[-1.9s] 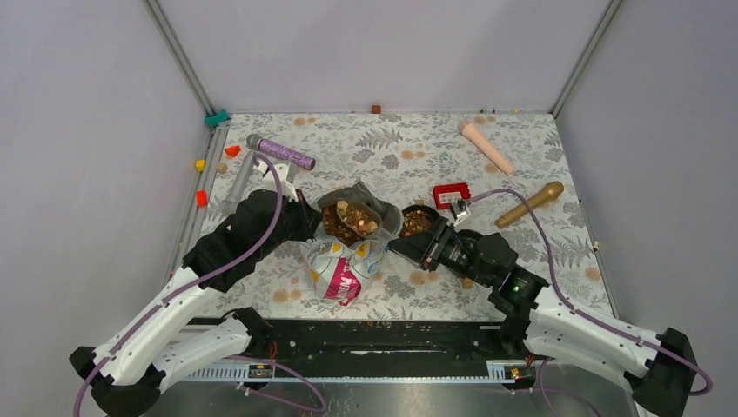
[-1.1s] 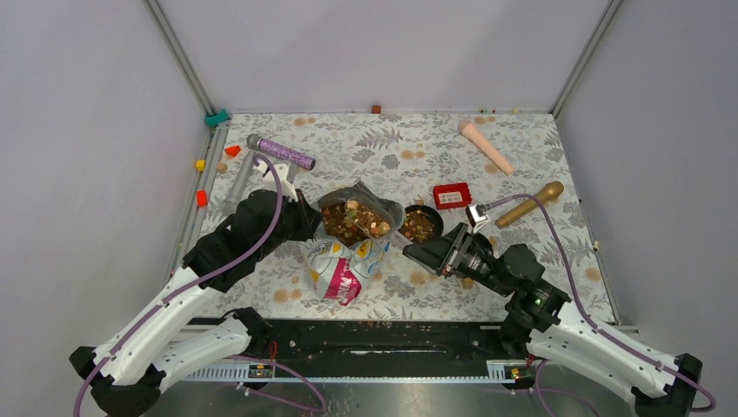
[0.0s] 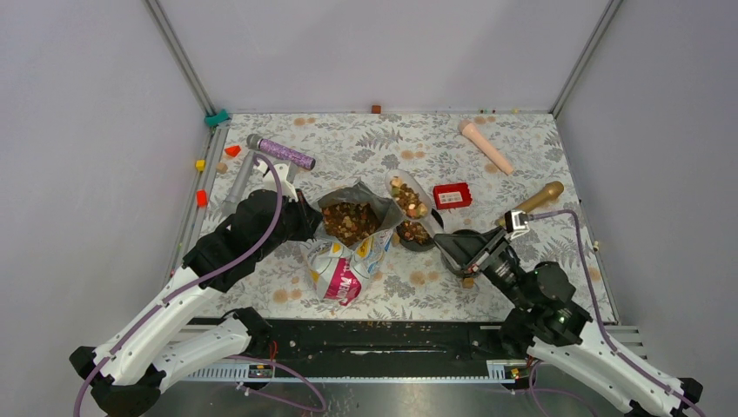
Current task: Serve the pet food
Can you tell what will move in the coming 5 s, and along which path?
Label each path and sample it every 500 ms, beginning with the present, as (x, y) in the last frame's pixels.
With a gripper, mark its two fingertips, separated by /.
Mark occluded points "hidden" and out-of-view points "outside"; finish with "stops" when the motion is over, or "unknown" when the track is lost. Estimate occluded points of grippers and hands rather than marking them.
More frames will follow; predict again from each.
clear plastic scoop: (415, 206) (441, 216) (438, 231) (433, 236) (430, 233) (430, 232) (432, 231) (435, 228) (440, 226) (439, 225) (416, 216)
robot's right gripper: (434, 234)/(433, 235) (451, 239)/(453, 242) (444, 250)/(447, 254) (438, 255)/(443, 258) (434, 248)/(439, 251) (433, 244)/(440, 247) (433, 242)/(440, 244) (437, 241)/(445, 243) (444, 236)/(452, 236) (453, 244)/(461, 242) (458, 227)/(465, 225)

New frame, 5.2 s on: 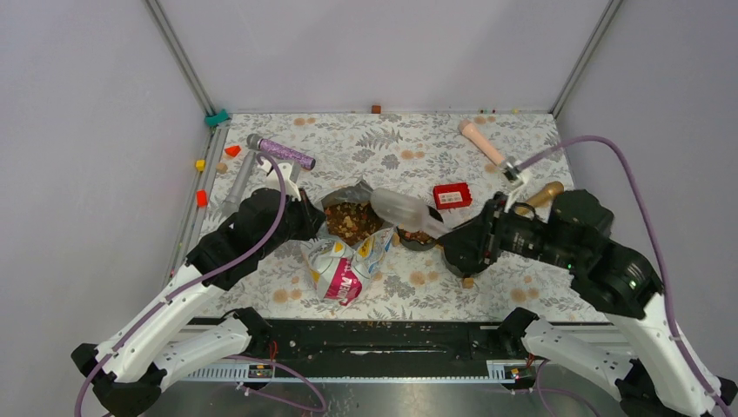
clear plastic scoop: (408, 213) (390, 220) (385, 220) (382, 219) (382, 217) (382, 215) (383, 212) (382, 208) (381, 205) (399, 199) (434, 211)
robot's right gripper: (438, 236)/(442, 232) (406, 218)/(414, 217) (376, 234)/(384, 232) (376, 233)/(381, 235) (404, 229)/(407, 231) (398, 235)/(402, 238) (408, 237)/(410, 239) (408, 243)/(409, 245) (405, 236)/(403, 238) (415, 228)/(413, 229) (446, 232)/(446, 234)

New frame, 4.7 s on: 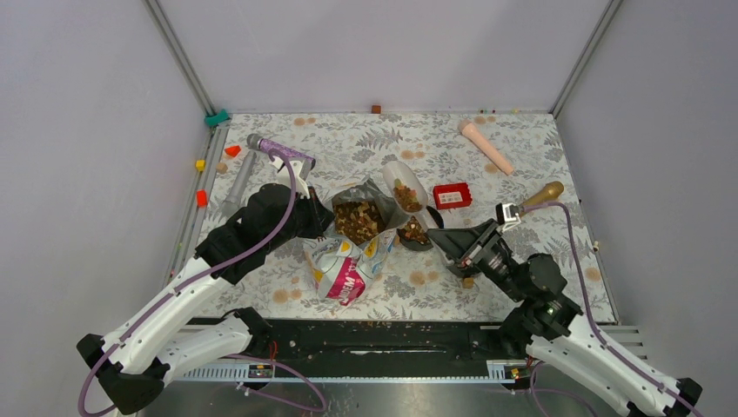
clear plastic scoop: (409, 197) (457, 223) (482, 252) (482, 264) (479, 263) (476, 261) (484, 260) (490, 243) (398, 223) (390, 216) (382, 224)
robot's right gripper: (427, 229)/(426, 230) (465, 247)/(467, 250) (485, 273)/(489, 278) (485, 282)/(490, 286) (486, 281)/(492, 285) (486, 281)/(494, 283) (489, 283)/(498, 283) (495, 266)/(503, 266) (424, 246)/(429, 244) (404, 224)/(412, 222) (381, 243)/(388, 240)

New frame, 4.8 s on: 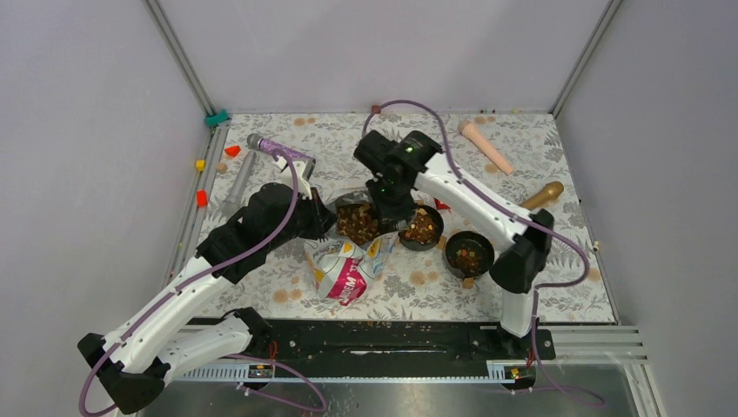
clear plastic scoop: (385, 221) (377, 228) (375, 229) (382, 222) (384, 226) (381, 226) (373, 226) (373, 231) (391, 230) (424, 215) (459, 224)
robot's right gripper: (390, 229)/(397, 227) (366, 245)/(374, 245) (371, 244)/(376, 247) (390, 246)/(393, 249) (396, 252)/(401, 254) (396, 251)/(398, 253) (387, 252)/(388, 255) (391, 258)/(391, 260) (410, 263)/(410, 264) (432, 249)/(432, 250) (461, 257)/(463, 259)

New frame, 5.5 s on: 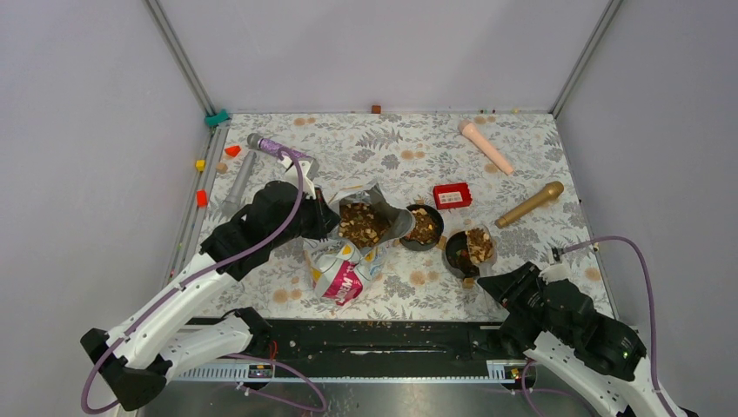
clear plastic scoop: (480, 251) (485, 259) (484, 264) (482, 268) (481, 271) (480, 269) (481, 268) (482, 265) (482, 263) stops
robot's right gripper: (479, 279)/(483, 282) (482, 284)/(487, 288) (481, 289)/(485, 293) (480, 293)/(484, 298) (478, 293)/(483, 298) (476, 290)/(482, 295) (477, 288)/(483, 293) (475, 284)/(482, 289) (476, 283)/(483, 287) (472, 279)/(479, 284) (476, 277)/(484, 281)

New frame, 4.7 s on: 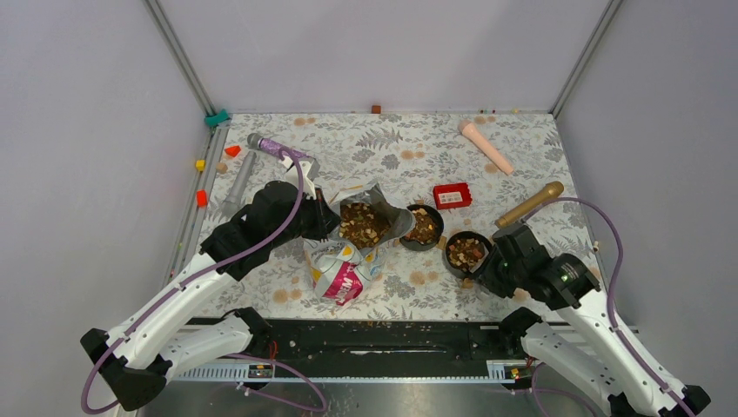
clear plastic scoop: (480, 259) (480, 258) (481, 255) (484, 253) (483, 250) (488, 238) (492, 226) (451, 239) (427, 262) (432, 281) (439, 283)
robot's right gripper: (471, 278)/(479, 283) (480, 282)/(489, 286) (482, 278)/(491, 279) (489, 279)/(499, 280) (485, 277)/(494, 277) (486, 277)/(495, 278) (490, 255)/(497, 256) (445, 254)/(449, 256) (431, 292)/(436, 294) (433, 299)/(437, 301) (445, 302)/(455, 306)

